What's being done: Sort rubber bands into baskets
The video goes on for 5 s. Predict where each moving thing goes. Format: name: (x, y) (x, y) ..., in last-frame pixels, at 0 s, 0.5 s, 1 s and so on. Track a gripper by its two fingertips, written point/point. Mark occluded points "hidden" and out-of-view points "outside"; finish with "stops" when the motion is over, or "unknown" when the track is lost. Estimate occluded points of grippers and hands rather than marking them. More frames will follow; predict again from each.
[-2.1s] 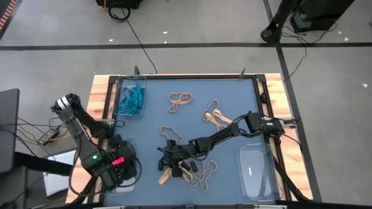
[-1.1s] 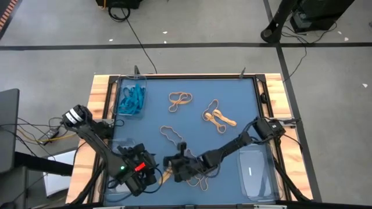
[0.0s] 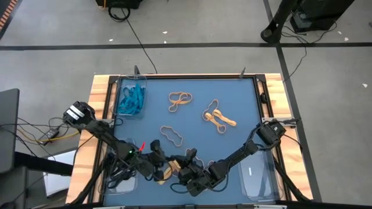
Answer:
black rubber band: (171, 163) (144, 168) (129, 165) (126, 164) hidden hidden hidden hidden hidden hidden hidden
black rubber band: hidden hidden (194, 167) (194, 167) (194, 167) (194, 167) (192, 165) (190, 164) (189, 165) (187, 165) (184, 166)
robot's left gripper: (172, 160)/(172, 160) (149, 159)/(149, 159) (120, 159)/(120, 159) (118, 156)/(118, 156) (118, 149)/(120, 156) (142, 144)/(144, 153) (157, 147)/(159, 155) (168, 149)/(170, 157) (172, 150)/(174, 158) (173, 150)/(175, 158) (178, 155)/(179, 163)
robot's right gripper: (175, 157)/(176, 156) (184, 164)/(186, 158) (192, 171)/(194, 164) (196, 173)/(197, 167) (196, 172)/(197, 165) (195, 164)/(195, 163) (196, 163)/(196, 163) (193, 168)/(196, 160) (192, 170)/(194, 164) (191, 163)/(191, 163) (187, 167)/(187, 167)

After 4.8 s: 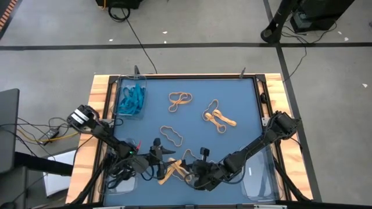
black rubber band: (184, 165) (183, 166) (182, 166) (182, 166) (167, 161) (146, 157) (133, 157) (129, 156) (128, 156) (128, 156) hidden
black rubber band: (186, 167) (186, 167) (186, 167) (186, 167) (186, 167) (186, 167) (186, 167) (186, 167) (186, 167) (187, 166) (190, 159)
robot's left gripper: (175, 152)/(177, 161) (181, 158)/(181, 167) (182, 161)/(182, 168) (182, 167)/(182, 168) (172, 158)/(172, 158) (155, 156)/(155, 156) (136, 159)/(136, 159) (123, 161)/(123, 161) (116, 161)/(118, 166) (122, 149)/(125, 155) (136, 148)/(138, 155)
robot's right gripper: (188, 166)/(188, 166) (186, 168)/(186, 167) (185, 167)/(185, 167) (186, 167)/(186, 165) (188, 166)/(189, 158) (185, 163)/(187, 155) (186, 163)/(188, 157) (186, 165)/(188, 158) (184, 168)/(186, 161) (186, 169)/(186, 166) (190, 156)/(190, 156)

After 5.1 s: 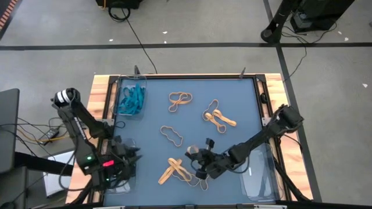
black rubber band: (191, 157) (186, 156) (184, 152) (183, 152) (168, 154) (152, 157) (139, 160) (131, 160) (126, 159) hidden hidden
robot's left gripper: (140, 149)/(142, 156) (160, 149)/(162, 155) (175, 147)/(176, 153) (185, 150)/(185, 155) (185, 152)/(185, 152) (170, 154)/(170, 154) (143, 161)/(143, 161) (123, 156)/(123, 157) (119, 150)/(121, 153) (123, 137)/(126, 140) (126, 141)/(127, 144)
robot's right gripper: (191, 155)/(191, 155) (187, 154)/(187, 154) (186, 151)/(186, 151) (187, 151)/(187, 151) (188, 152)/(188, 150) (193, 151)/(193, 150) (195, 147)/(196, 145) (192, 147)/(193, 144) (186, 147)/(190, 141) (190, 144)/(190, 143) (193, 143)/(194, 140)

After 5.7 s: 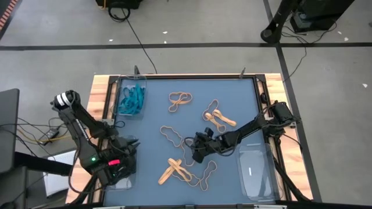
tan rubber band: (188, 153) (188, 153) (188, 153) (193, 152) (212, 148) (238, 148) (249, 156) (252, 163) (253, 163) (255, 166) (256, 167)
robot's left gripper: (138, 140)/(140, 143) (148, 145)/(149, 148) (163, 145)/(164, 148) (170, 144)/(171, 147) (175, 146)/(176, 149) (176, 146)/(176, 149) (175, 145)/(176, 148) (176, 140)/(177, 143) (175, 141)/(177, 143) (176, 140)/(177, 143) (176, 130)/(177, 133)
robot's right gripper: (192, 148)/(194, 143) (190, 150)/(193, 144) (190, 152)/(193, 147) (196, 148)/(196, 148) (214, 144)/(214, 144) (245, 146)/(245, 146) (256, 157)/(256, 157) (261, 164)/(262, 163) (256, 162)/(257, 159) (252, 160)/(254, 156) (242, 155)/(244, 151)

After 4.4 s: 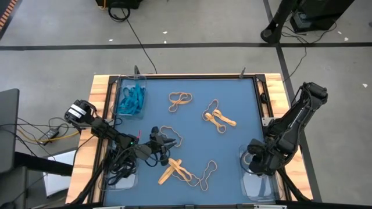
tan rubber band: (178, 103) (178, 103) (178, 103) (179, 102) (180, 101) (181, 100) (182, 122) (184, 144) (186, 155) (188, 156) (191, 156)
robot's left gripper: (176, 140)/(177, 143) (176, 133)/(177, 136) (175, 106)/(178, 112) (176, 99)/(179, 104) (174, 103)/(177, 108) (176, 106)/(176, 106) (183, 132)/(183, 133) (184, 155)/(184, 156) (185, 159)/(185, 159) stops
robot's right gripper: (254, 161)/(256, 157) (245, 157)/(246, 153) (235, 149)/(237, 145) (232, 152)/(234, 148) (231, 155)/(233, 150) (230, 155)/(231, 151) (210, 156)/(211, 150) (192, 154)/(194, 146) (190, 155)/(191, 147) (190, 152)/(190, 152) (191, 154)/(191, 154)

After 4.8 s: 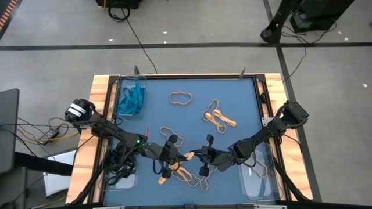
tan rubber band: (188, 157) (195, 156) (199, 152) (211, 145) (232, 146) (241, 149) (246, 153) (248, 157) (249, 159) (251, 162) (257, 171)
robot's left gripper: (187, 160)/(187, 160) (186, 159)/(186, 162) (181, 149)/(181, 153) (178, 145)/(178, 149) (177, 146)/(177, 150) (176, 141)/(176, 145) (176, 124)/(177, 128) (175, 112)/(176, 115) (172, 104)/(173, 107) stops
robot's right gripper: (190, 153)/(190, 152) (191, 154)/(191, 154) (199, 145)/(199, 145) (213, 138)/(213, 138) (235, 140)/(235, 140) (252, 153)/(252, 153) (261, 165)/(261, 165) (257, 173)/(258, 172) (259, 180)/(259, 180) (255, 170)/(255, 169) (244, 157)/(244, 157)

